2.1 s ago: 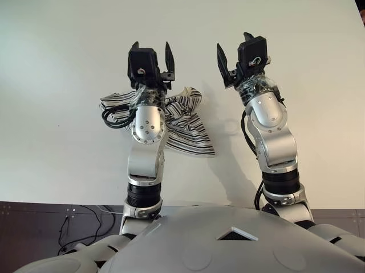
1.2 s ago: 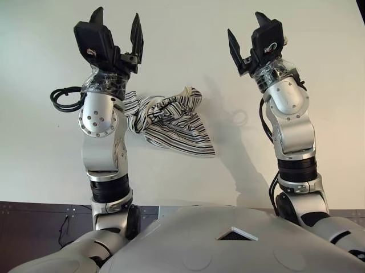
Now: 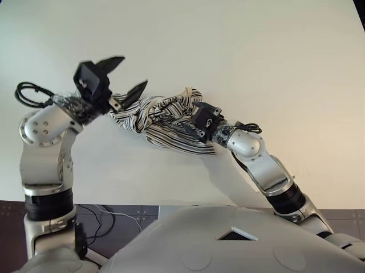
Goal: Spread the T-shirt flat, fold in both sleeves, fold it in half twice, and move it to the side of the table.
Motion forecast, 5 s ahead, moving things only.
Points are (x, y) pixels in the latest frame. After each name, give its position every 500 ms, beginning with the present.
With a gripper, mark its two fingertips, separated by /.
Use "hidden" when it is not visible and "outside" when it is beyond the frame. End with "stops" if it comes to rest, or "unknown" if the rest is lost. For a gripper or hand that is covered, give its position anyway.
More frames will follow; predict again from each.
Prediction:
black and white striped T-shirt: (164, 121) (175, 119) (198, 123) (224, 129) (224, 129) (224, 129) (224, 129) (225, 127) (226, 124) (221, 57) (201, 83)
left gripper: (125, 57)/(148, 80) (138, 98)/(156, 117) (154, 108)/(168, 129) (169, 103)/(180, 127) (178, 110)/(184, 132) (188, 109)/(190, 133) (191, 117)/(190, 136) (190, 116)/(189, 125) (185, 92)/(185, 96) outside outside
right gripper: (181, 123)/(193, 103) (206, 126)/(216, 106) (232, 114)/(243, 93) (253, 99)/(264, 78) (249, 109)/(255, 98) (249, 108)/(252, 103) (250, 109)/(253, 104) (251, 105)/(253, 101) (252, 96)/(255, 92) outside outside

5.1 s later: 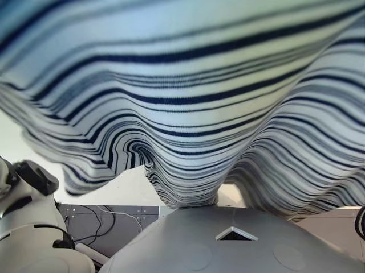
black and white striped T-shirt: (197, 94) (218, 102) (215, 115) (209, 115) (203, 113) (208, 118) (212, 123) (212, 125) (213, 126) (215, 131) (215, 131)
left gripper: outside (147, 30)/(151, 36) (150, 33)/(158, 49) (142, 46)/(155, 67) (131, 60)/(145, 78) (138, 65)/(152, 87) (170, 113)/(176, 133) (186, 139)/(188, 160) (184, 113)/(185, 135) (177, 132)/(177, 151) (135, 93)/(139, 113)
right gripper: outside (255, 40)/(260, 33) (257, 31)/(272, 18) (254, 48)/(271, 30) (251, 82)/(262, 63) (257, 93)/(271, 73) (241, 92)/(256, 69) (233, 92)/(246, 68) (235, 81)/(248, 56) (230, 73)/(244, 49) (238, 43)/(258, 19)

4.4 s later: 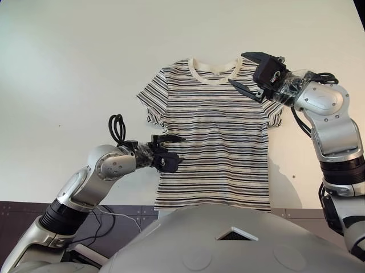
left gripper: (186, 139)/(184, 159) (143, 101)/(146, 121) (121, 79)/(126, 98) (130, 83)/(133, 97) (139, 87)/(139, 97) (143, 90)/(142, 93) (156, 83)/(156, 87) (180, 76)/(181, 83) (171, 51)/(179, 65) (147, 20)/(162, 38) (153, 28)/(166, 45)
right gripper: (228, 80)/(241, 55) (237, 49)/(255, 25) (241, 31)/(263, 8) (238, 32)/(260, 9) (236, 33)/(257, 10) (236, 33)/(258, 10) (239, 34)/(261, 12) (245, 37)/(267, 16) (271, 62)/(287, 43) (296, 98)/(300, 79) (287, 100)/(289, 79)

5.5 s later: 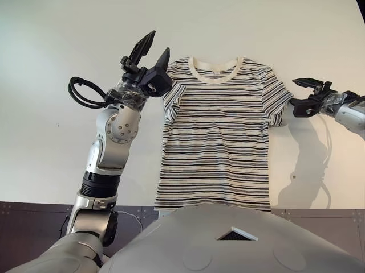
black and white striped T-shirt: (217, 133) (217, 133) (217, 133) (216, 133) (214, 134) (213, 134) (214, 135) (214, 135) (214, 135) (214, 135) (214, 124)
left gripper: (155, 31)/(168, 47) (155, 33)/(168, 49) (154, 36)/(167, 52) (147, 35)/(160, 51) (151, 36)/(163, 52) (144, 108)/(151, 122) (155, 150)/(156, 163) (171, 179)/(167, 193) (176, 189)/(172, 196) (179, 187)/(177, 190) (173, 156)/(171, 159)
right gripper: (289, 101)/(292, 80) (286, 97)/(287, 89) (283, 97)/(283, 93) (274, 81)/(275, 76) (249, 88)/(253, 79) (273, 122)/(278, 101) (273, 158)/(274, 136) (264, 192)/(259, 173) (257, 197)/(252, 188) (259, 195)/(256, 191) (268, 157)/(268, 153)

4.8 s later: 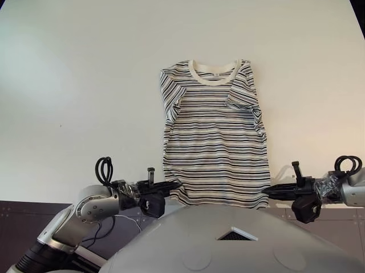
black and white striped T-shirt: (214, 135) (214, 108) (213, 89) (213, 86) (209, 85) (203, 87) (191, 103) (185, 121) (185, 123) (186, 121) (209, 140)
left gripper: (182, 183)/(180, 186) (160, 114)/(159, 118) (160, 56)/(161, 60) (157, 48)/(163, 55) (143, 48)/(153, 54) (110, 59)/(128, 59) (100, 64)/(119, 63) (99, 77)/(118, 76) (101, 87)/(119, 87) (103, 83)/(121, 84) (106, 102)/(124, 102)
right gripper: (263, 195)/(261, 191) (276, 101)/(277, 96) (271, 59)/(273, 55) (261, 55)/(266, 46) (252, 66)/(258, 52) (243, 99)/(246, 79) (210, 145)/(206, 123) (227, 142)/(227, 120) (240, 113)/(245, 89) (217, 134)/(217, 113) (235, 164)/(235, 142)

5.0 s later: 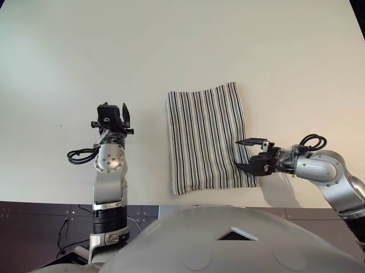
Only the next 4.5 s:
black and white striped T-shirt: (209, 140) (206, 138) (205, 137) (205, 136) (206, 135) (206, 125) (209, 107) (209, 97) (219, 85) (299, 59)
left gripper: (106, 102)/(124, 102) (137, 138)/(147, 149) (159, 161)/(163, 176) (166, 164)/(166, 177) (173, 168)/(169, 177) (174, 137)/(172, 145) (174, 89)/(176, 97) (175, 64)/(187, 79) (150, 44)/(166, 51) (112, 30)/(128, 26)
right gripper: (235, 164)/(235, 142) (249, 169)/(247, 146) (255, 173)/(252, 152) (250, 173)/(247, 158) (246, 174)/(242, 165) (243, 142)/(242, 135) (243, 94)/(247, 86) (232, 83)/(240, 69) (225, 88)/(235, 77) (304, 73)/(317, 64)

